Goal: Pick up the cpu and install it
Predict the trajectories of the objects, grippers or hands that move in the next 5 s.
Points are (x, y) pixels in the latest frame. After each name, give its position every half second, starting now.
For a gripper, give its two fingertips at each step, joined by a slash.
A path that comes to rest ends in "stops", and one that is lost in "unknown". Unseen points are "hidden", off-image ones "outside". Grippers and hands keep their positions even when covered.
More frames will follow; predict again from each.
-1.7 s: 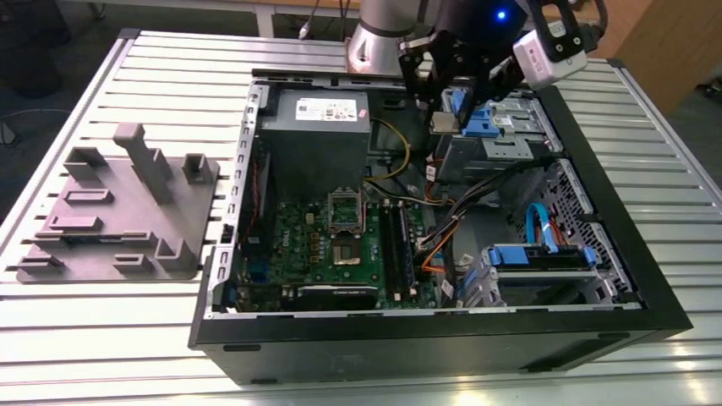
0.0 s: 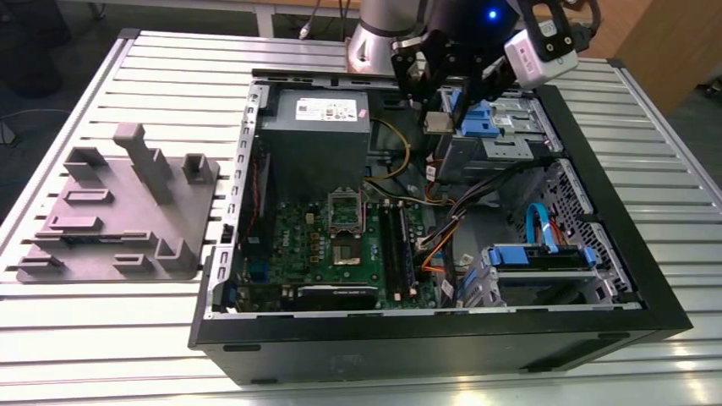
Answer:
square silver CPU: (438, 122) (436, 122) (435, 122) (433, 122) (432, 122) (430, 122) (429, 122) (427, 122) (424, 122) stops
gripper: (458, 123)/(425, 124) (454, 123)/(422, 124) (453, 123)/(421, 124) (452, 123)/(420, 124) (451, 123)/(419, 124) (449, 123)/(417, 124) (448, 123)/(415, 124) (446, 123)/(414, 124) stops

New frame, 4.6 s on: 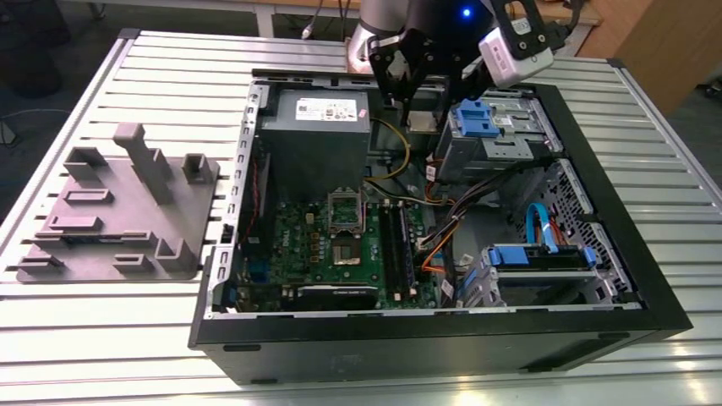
square silver CPU: (421, 121) (421, 121) (420, 122) (416, 126) (409, 130) (402, 134) (395, 139) (389, 147) (384, 155) (379, 160) (375, 164)
gripper: (440, 123)/(408, 124) (440, 123)/(408, 124) (439, 124)/(407, 124) (435, 128)/(402, 128) (428, 132)/(395, 132) (420, 136)/(387, 137) (414, 143)/(381, 144) (409, 151)/(376, 152) (403, 158)/(370, 159) (399, 163)/(366, 164) (395, 167)/(362, 168)

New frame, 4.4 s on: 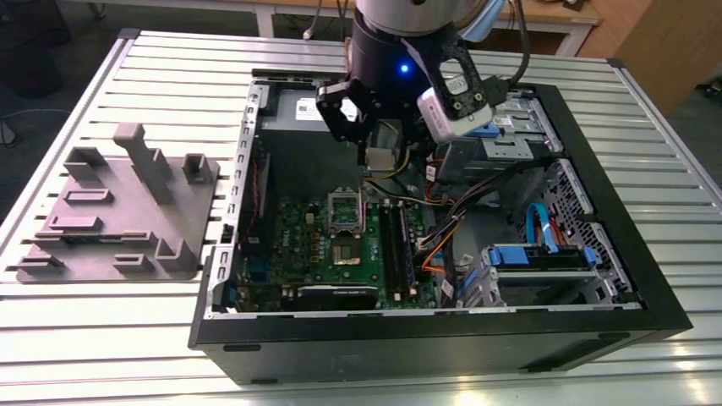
square silver CPU: (380, 159) (376, 163) (375, 165) (375, 165) (373, 169) (371, 172) (370, 175) (368, 177) (367, 178) stops
gripper: (400, 162)/(367, 163) (396, 167)/(363, 167) (395, 168)/(362, 168) (395, 168)/(362, 168) (393, 171)/(361, 172) (391, 175)/(359, 176) (390, 180)/(358, 181) (388, 183)/(357, 184) stops

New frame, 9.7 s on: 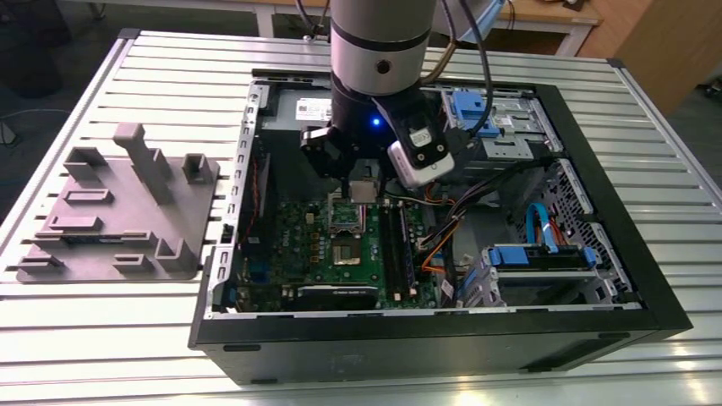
gripper: (382, 196)/(352, 196) (382, 197)/(352, 197) (382, 198)/(352, 199) (383, 198)/(353, 199) (383, 199)/(353, 199) (382, 199)/(352, 200) (381, 200)/(350, 201) (380, 201)/(350, 201) (379, 202)/(349, 203) (375, 205)/(345, 205) (373, 207)/(344, 208)

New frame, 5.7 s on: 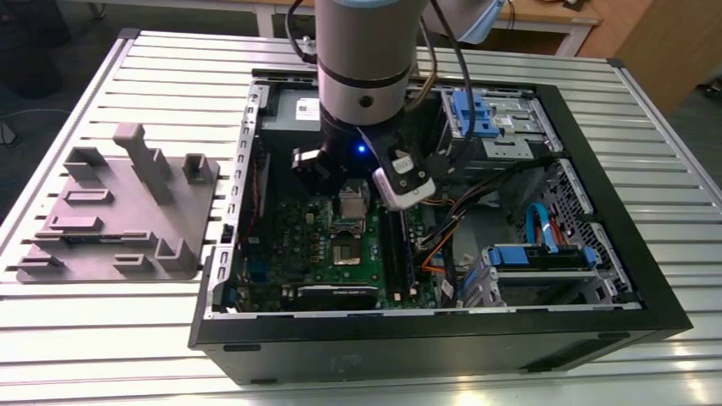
square silver CPU: (352, 208) (352, 210) (352, 213) (352, 215) (352, 216) (352, 217) (352, 220) (351, 225) (351, 229) (351, 233) (351, 236)
gripper: (372, 212)/(343, 213) (372, 213)/(343, 214) (372, 217)/(343, 218) (372, 220)/(343, 221) (372, 220)/(343, 221) (372, 221)/(343, 222) (372, 224)/(343, 225) (372, 228)/(343, 229) (371, 233)/(343, 233) (371, 237)/(343, 238) (371, 242)/(343, 242)

